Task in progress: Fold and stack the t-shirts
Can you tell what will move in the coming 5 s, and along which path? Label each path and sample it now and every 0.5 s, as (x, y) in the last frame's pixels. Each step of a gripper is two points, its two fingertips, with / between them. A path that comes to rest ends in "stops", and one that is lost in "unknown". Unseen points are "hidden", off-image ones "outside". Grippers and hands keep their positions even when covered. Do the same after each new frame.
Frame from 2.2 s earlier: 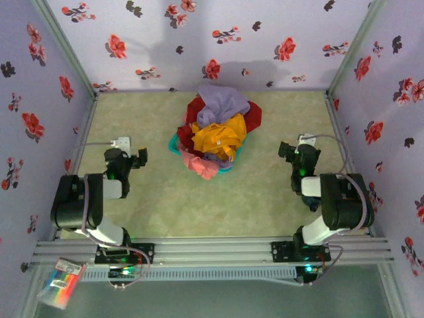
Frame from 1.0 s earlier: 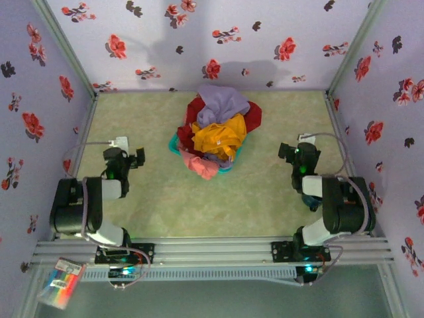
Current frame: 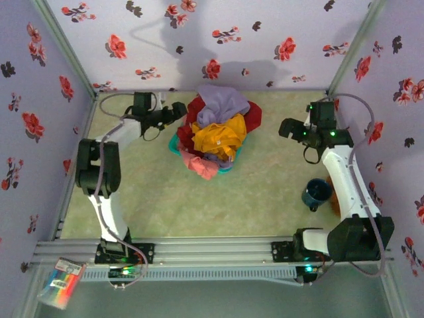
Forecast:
teal basket of clothes: (211, 134) (226, 134) (244, 134) (248, 134) (270, 133) (295, 132) (307, 129) (311, 126) stops
yellow-orange t-shirt: (221, 136) (235, 137) (252, 140) (255, 140) (276, 139) (299, 137) (312, 134) (321, 130) stops
robot's left gripper: (174, 120)/(187, 111) (201, 128)/(214, 119) (210, 131)/(225, 123) (181, 137)/(200, 131) (171, 154)/(192, 149) (170, 155)/(191, 149) (171, 159)/(193, 153) (173, 161)/(195, 155) (175, 157)/(197, 152) (195, 158)/(217, 155) (225, 156)/(246, 154)
robot's right gripper: (286, 129)/(309, 137) (277, 130)/(298, 141) (249, 121)/(271, 129) (238, 130)/(260, 131) (260, 135)/(282, 136) (286, 132)/(307, 136) (297, 128)/(318, 131) (303, 123)/(324, 126) (312, 110)/(336, 115) (311, 118)/(326, 124) (309, 126)/(316, 129)

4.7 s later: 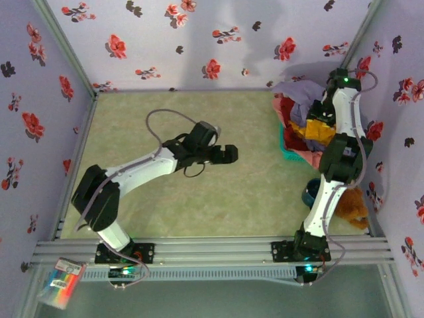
yellow-orange t-shirt: (322, 131) (323, 131) (328, 128) (333, 116) (329, 98) (325, 79) (252, 66) (213, 164) (214, 165) (210, 165) (196, 166)
robot's left gripper: (214, 157)/(235, 155) (225, 156)/(246, 154) (229, 152)/(250, 150) (230, 153)/(250, 150) (224, 159)/(245, 156) (210, 151)/(230, 146) (159, 152)/(178, 142) (142, 166)/(161, 154) (174, 173)/(196, 167) (185, 183)/(205, 178) (149, 177)/(169, 167)
robot's right gripper: (311, 121)/(322, 125) (312, 127)/(313, 128) (328, 109)/(328, 109) (344, 63)/(345, 63) (370, 10)/(371, 11) outside outside (241, 112)/(255, 111) (256, 126)/(275, 129) (258, 131)/(277, 135) (257, 138)/(275, 144)

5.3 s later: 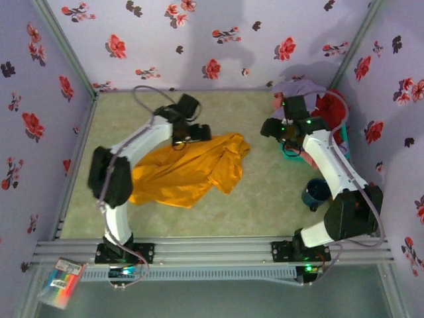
yellow-orange t-shirt: (187, 170) (187, 170) (187, 169) (182, 169) (172, 171) (170, 174) (173, 169) (197, 137) (203, 135) (189, 164) (183, 176)
robot's left gripper: (185, 142)/(206, 138) (218, 154)/(229, 155) (226, 153)/(229, 153) (215, 138)/(215, 138) (160, 159)/(160, 159) (157, 161)/(157, 161) (156, 158)/(157, 158) (163, 107)/(163, 107) (144, 156)/(145, 156) (121, 176)/(135, 165) (178, 161)/(192, 162)
robot's right gripper: (267, 131)/(284, 139) (278, 122)/(294, 133) (278, 130)/(294, 140) (262, 132)/(278, 141) (223, 149)/(238, 155) (215, 162)/(228, 165) (224, 163)/(224, 163) (260, 79)/(261, 79) (207, 103)/(208, 104) (191, 134)/(205, 136) (256, 128)/(270, 135)

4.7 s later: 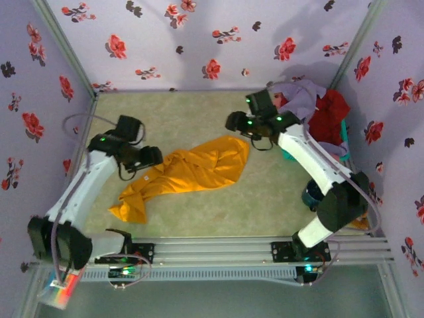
yellow-orange t-shirt: (183, 176) (183, 176) (183, 176) (183, 176) (183, 176) (179, 174) (175, 173) (171, 173) (171, 172) stops
robot's left gripper: (142, 165)/(158, 160) (203, 159)/(214, 162) (209, 165)/(215, 168) (208, 165)/(215, 169) (209, 165)/(209, 165) (157, 140)/(157, 140) (128, 143)/(129, 143) (119, 148)/(120, 148) (118, 147)/(119, 147) (118, 152)/(118, 152) (115, 146)/(115, 146)
robot's right gripper: (228, 125)/(242, 130) (266, 125)/(280, 133) (279, 130)/(293, 139) (278, 135)/(291, 144) (275, 142)/(289, 150) (249, 150)/(262, 154) (239, 148)/(249, 151) (238, 143)/(245, 145) (240, 141)/(240, 141) (237, 139)/(245, 142) (241, 137)/(242, 137)

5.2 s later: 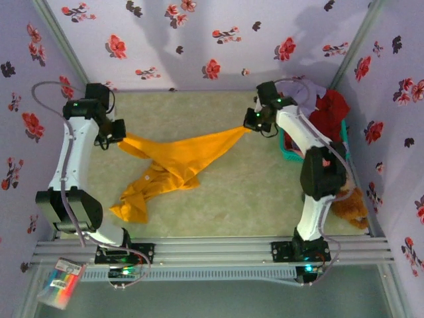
yellow-orange t-shirt: (171, 167) (160, 166) (164, 175) (164, 175) (164, 175) (164, 175) (164, 161) (164, 146) (173, 132) (195, 118) (184, 138)
robot's left gripper: (117, 140)/(117, 139) (97, 142)/(98, 142) (108, 167)/(109, 166) (110, 165)/(111, 165) (111, 165)/(111, 165) (112, 165)/(113, 164) (113, 165)/(113, 164) (107, 141)/(107, 141) (90, 73)/(91, 73) (73, 61)/(74, 61) (32, 88)/(33, 88)
robot's right gripper: (247, 127)/(247, 127) (207, 147)/(211, 147) (208, 158)/(217, 157) (198, 163)/(205, 162) (190, 166)/(201, 166) (185, 159)/(195, 162) (192, 168)/(195, 169) (208, 143)/(209, 143) (270, 78)/(270, 78) (307, 79)/(307, 79) (334, 99)/(335, 99)

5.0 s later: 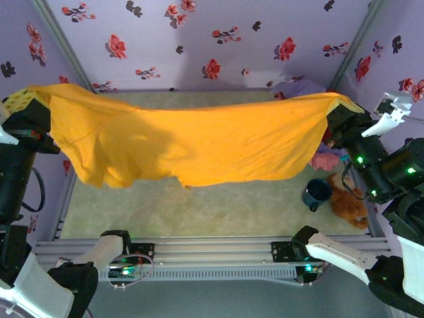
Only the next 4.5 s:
yellow-orange t-shirt: (184, 138) (184, 154) (194, 165) (196, 167) (196, 167) (196, 167) (196, 167) (198, 166) (201, 165) (204, 164)
robot's left gripper: (31, 88)/(33, 88) (81, 64)/(82, 64) (132, 97)/(134, 97) (123, 96)/(141, 93) (116, 144)/(125, 141) (118, 185)/(123, 183) (125, 192)/(130, 190) (122, 196)/(129, 192) (113, 197)/(121, 193) (109, 192)/(117, 187)
robot's right gripper: (335, 99)/(335, 99) (286, 81)/(287, 81) (243, 100)/(254, 101) (247, 100)/(264, 103) (225, 135)/(240, 138) (218, 136)/(230, 141) (226, 131)/(238, 138) (231, 129)/(242, 137) (240, 129)/(250, 138) (245, 130)/(255, 140)

